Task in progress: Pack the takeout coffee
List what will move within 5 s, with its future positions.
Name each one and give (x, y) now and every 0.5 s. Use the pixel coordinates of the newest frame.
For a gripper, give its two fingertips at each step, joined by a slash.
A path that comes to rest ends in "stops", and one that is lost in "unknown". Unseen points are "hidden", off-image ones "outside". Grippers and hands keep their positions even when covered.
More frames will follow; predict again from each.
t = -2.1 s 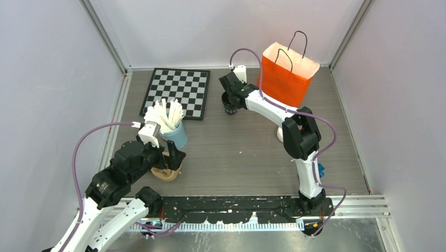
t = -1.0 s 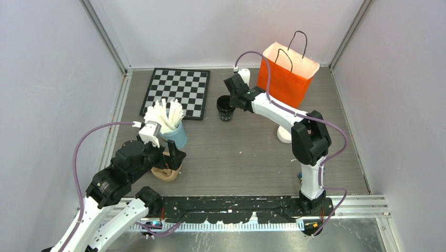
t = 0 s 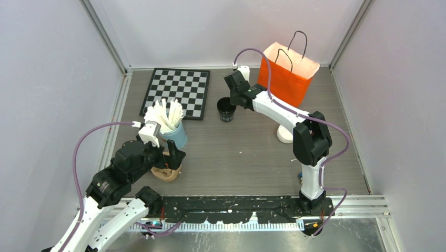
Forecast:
black coffee cup (outer of nested pair): (226, 109) (226, 109) (226, 109) (226, 109) (226, 109) (226, 109) (226, 109) (223, 108) (229, 109) (238, 110) (239, 110)
black coffee cup (inner of nested pair): (226, 108) (226, 108) (226, 108) (226, 108) (226, 108) (226, 108) (226, 108) (223, 107) (228, 108) (236, 110) (238, 110)
robot's left gripper: (165, 148)/(185, 152) (165, 148)/(185, 152) (165, 148)/(185, 152) (165, 148)/(185, 152) (165, 148)/(185, 152) (165, 148)/(185, 152) (165, 148)/(185, 152) (165, 148)/(185, 152) (165, 148)/(185, 152) (167, 148)/(186, 152) (193, 120)/(210, 124)
robot's right gripper: (235, 99)/(238, 99) (235, 99)/(238, 99) (235, 102)/(238, 102) (235, 101)/(237, 101) (235, 101)/(237, 101) (235, 102)/(237, 101) (236, 102)/(236, 102) (234, 101)/(234, 101) (233, 100)/(233, 100) (232, 99)/(232, 99) (242, 101)/(253, 102)

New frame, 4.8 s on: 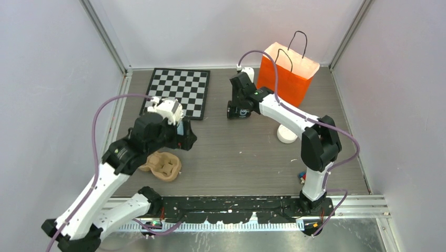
black coffee cup (outer of nested pair): (239, 110) (239, 110) (239, 110) (238, 109) (230, 107) (219, 111) (216, 118) (213, 123) (213, 125) (212, 125) (207, 125)
black coffee cup (inner of nested pair): (238, 110) (238, 110) (238, 110) (236, 109) (229, 107) (218, 110) (215, 117) (213, 121) (212, 123) (211, 124) (206, 124)
robot's left gripper: (176, 133)/(196, 137) (212, 113)/(226, 115) (223, 112)/(232, 113) (228, 110)/(235, 110) (232, 105)/(232, 105) (218, 121)/(218, 121) (216, 123)/(218, 124) (220, 124)/(220, 125) (220, 123)/(220, 123) (218, 120)/(219, 120) (207, 113)/(220, 119)
robot's right gripper: (236, 101)/(243, 101) (253, 103)/(270, 104) (260, 108)/(277, 109) (260, 110)/(277, 110) (255, 120)/(270, 120) (250, 128)/(263, 129) (250, 128)/(263, 129) (250, 128)/(263, 129) (250, 128)/(262, 129) (248, 128)/(261, 129) (237, 129)/(251, 128)

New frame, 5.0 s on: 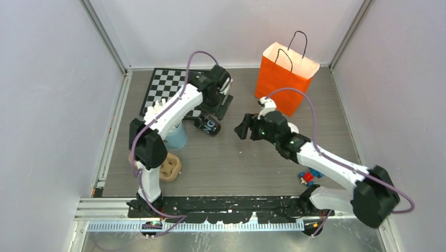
black coffee cup (outer of nested pair): (207, 125) (206, 125) (207, 125) (213, 120) (217, 119) (218, 120) (217, 121) (214, 126) (213, 130) (216, 133) (223, 135)
black coffee cup (inner of nested pair): (206, 124) (205, 124) (205, 124) (212, 119) (215, 119) (217, 120) (216, 121) (212, 125) (212, 129) (215, 132) (222, 134)
robot's left gripper: (205, 112)/(220, 118) (170, 85)/(194, 85) (171, 94)/(193, 95) (177, 106)/(196, 107) (203, 116)/(214, 120) (211, 118)/(216, 120) (215, 119)/(216, 119) (214, 122)/(214, 122) (213, 125)/(214, 125) (219, 128)/(220, 128) (228, 127)/(228, 127)
robot's right gripper: (236, 129)/(250, 128) (208, 126)/(222, 117) (204, 129)/(215, 119) (214, 130)/(224, 119) (215, 131)/(224, 117) (215, 131)/(223, 117) (215, 131)/(223, 117) (211, 136)/(219, 121) (213, 139)/(222, 125) (217, 142)/(227, 128) (226, 142)/(238, 129)

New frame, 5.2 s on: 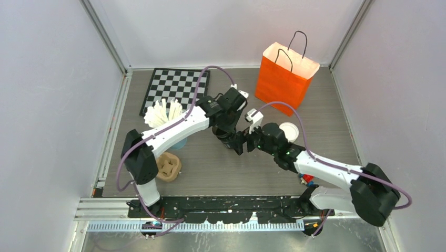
black coffee cup (outer of nested pair): (225, 136) (228, 135) (231, 134) (233, 136) (232, 135) (228, 128) (225, 118) (224, 111) stops
black coffee cup (inner of nested pair): (224, 134) (227, 133) (230, 130) (229, 121) (218, 111) (202, 115) (198, 123) (199, 135) (213, 148) (229, 154) (232, 152)
robot's left gripper: (230, 129)/(230, 129) (230, 126)/(230, 126) (233, 121)/(233, 121) (234, 118)/(234, 118) (222, 107)/(222, 107) (204, 113)/(204, 113) (198, 120)/(198, 120) (198, 133)/(198, 134) (217, 145)/(217, 146) (239, 156)/(239, 156) (241, 146)/(251, 155)
robot's right gripper: (230, 143)/(242, 133) (242, 149)/(253, 150) (237, 147)/(245, 149) (239, 145)/(247, 149) (229, 148)/(239, 151) (224, 140)/(232, 141) (220, 129)/(229, 130) (220, 124)/(229, 125) (247, 119)/(263, 122) (291, 128)/(308, 135) (293, 134)/(311, 141)

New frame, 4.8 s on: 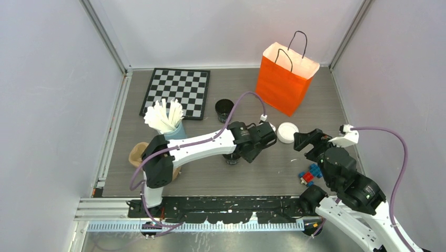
robot's left gripper: (242, 152)/(249, 158) (219, 127)/(240, 142) (185, 146)/(203, 162) (183, 149)/(200, 165) stops
robot's right gripper: (295, 133)/(313, 140) (279, 137)/(297, 141) (282, 135)/(289, 136) (281, 129)/(284, 129) (278, 128)/(281, 128) (279, 128)/(279, 128) stops

